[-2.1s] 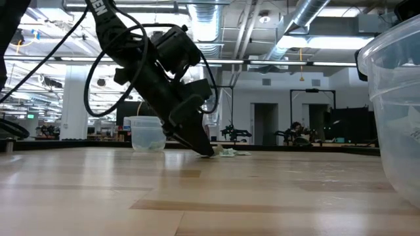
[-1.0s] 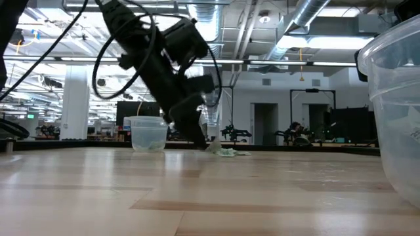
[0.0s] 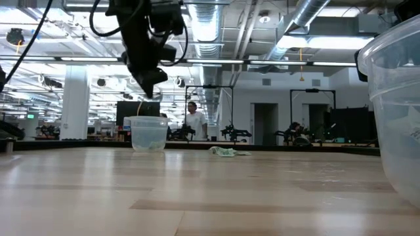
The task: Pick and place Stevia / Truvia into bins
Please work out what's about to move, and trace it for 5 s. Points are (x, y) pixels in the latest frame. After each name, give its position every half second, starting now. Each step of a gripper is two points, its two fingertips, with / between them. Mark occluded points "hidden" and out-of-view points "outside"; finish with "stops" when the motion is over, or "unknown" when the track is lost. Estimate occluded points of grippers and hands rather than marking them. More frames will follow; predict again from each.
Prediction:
green and white sweetener packet: (154, 96) (153, 116) (149, 146) stops
green and white sweetener packet: (227, 153) (227, 153) (227, 153) (227, 153) (227, 153) (229, 152) (229, 142) (219, 115) (171, 86) (151, 121) (152, 142)
robot's left gripper: (150, 96)/(150, 96) (153, 94)/(155, 96) (199, 83)/(203, 82) (222, 122)/(225, 122) (223, 135)/(225, 136) (223, 154)/(226, 157) (227, 159)/(227, 159) (221, 110)/(222, 110) (170, 89)/(170, 89) (151, 107)/(152, 109) (175, 102)/(178, 105)

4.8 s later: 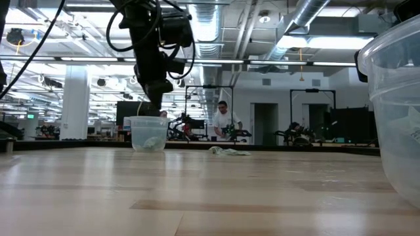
green and white sweetener packet: (217, 151) (217, 151) (217, 151) (217, 151) (218, 151) (217, 141) (210, 95) (179, 89) (153, 88) (152, 108) (150, 128)
robot's left gripper: (157, 106)/(158, 108) (220, 78)/(224, 77) (227, 115)/(232, 115) (217, 144)/(223, 146) (214, 153)/(220, 155) (213, 153)/(213, 153) (212, 86)/(212, 86) (163, 78)/(163, 78) (153, 83)/(153, 83) (151, 83)/(155, 85) (201, 54)/(205, 52)

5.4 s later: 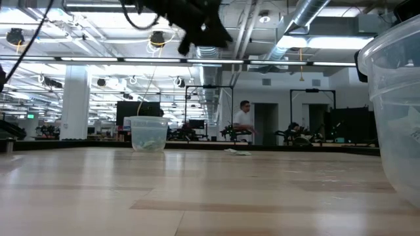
green and white sweetener packet: (238, 153) (238, 153) (238, 153) (236, 152) (235, 150) (234, 150) (232, 115) (201, 103) (164, 99) (152, 100) (150, 133)
robot's left gripper: (227, 46)/(231, 41) (243, 105)/(248, 102) (241, 141)/(249, 140) (229, 150)/(237, 151) (225, 155)/(229, 156) (229, 155)/(229, 155) (235, 117)/(235, 117) (183, 80)/(183, 80) (155, 99)/(155, 99) (148, 101)/(148, 101) (149, 100)/(152, 101)

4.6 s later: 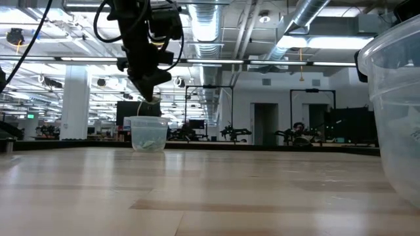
green and white sweetener packet: (151, 100) (150, 141) stops
robot's left gripper: (149, 101)/(149, 101) (149, 99)/(153, 102) (185, 36)/(191, 33) outside (108, 8)/outside (112, 42)/(113, 35) (116, 66)/(115, 59) (117, 77)/(116, 71) stops

